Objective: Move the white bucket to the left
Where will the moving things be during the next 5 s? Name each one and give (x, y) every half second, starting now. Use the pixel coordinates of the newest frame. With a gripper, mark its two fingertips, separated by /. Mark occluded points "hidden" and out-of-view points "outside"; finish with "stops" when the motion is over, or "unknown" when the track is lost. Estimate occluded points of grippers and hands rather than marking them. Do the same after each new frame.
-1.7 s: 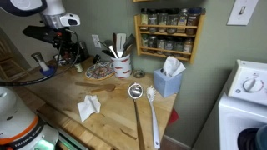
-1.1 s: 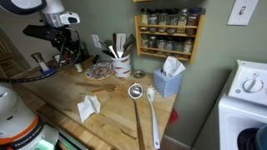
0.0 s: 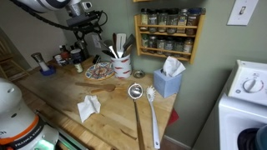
white utensil bucket with red pattern: (122, 66) (122, 66) (122, 66) (122, 66) (122, 66) (122, 66) (122, 66) (121, 66) (119, 67) (117, 66) (115, 65)
gripper: (101, 39)/(88, 45) (109, 47)/(97, 52) (113, 52)/(102, 58) (116, 55)/(105, 60) (117, 57)/(109, 62) (116, 61)/(112, 63) (115, 61)/(113, 62) (113, 62)/(111, 63) (109, 64)/(108, 65) (106, 66)/(105, 67) (105, 62)/(103, 63)

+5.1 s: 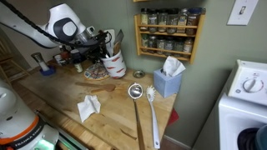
white utensil bucket with red pattern: (114, 65) (107, 63) (100, 61) (91, 60) (83, 59) (76, 60) (72, 63) (69, 66) (67, 69) stops
gripper: (104, 61)/(103, 63) (98, 58)/(97, 59) (90, 58)/(88, 59) (81, 55)/(79, 57) (71, 56)/(69, 57) (64, 57)/(63, 58) (64, 63)/(62, 64) (60, 67)/(60, 68) stops

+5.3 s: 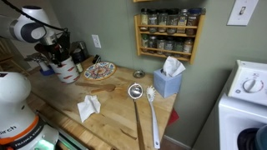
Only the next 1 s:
gripper: (61, 62)/(60, 66) (57, 51)/(58, 59) (53, 47)/(49, 56)

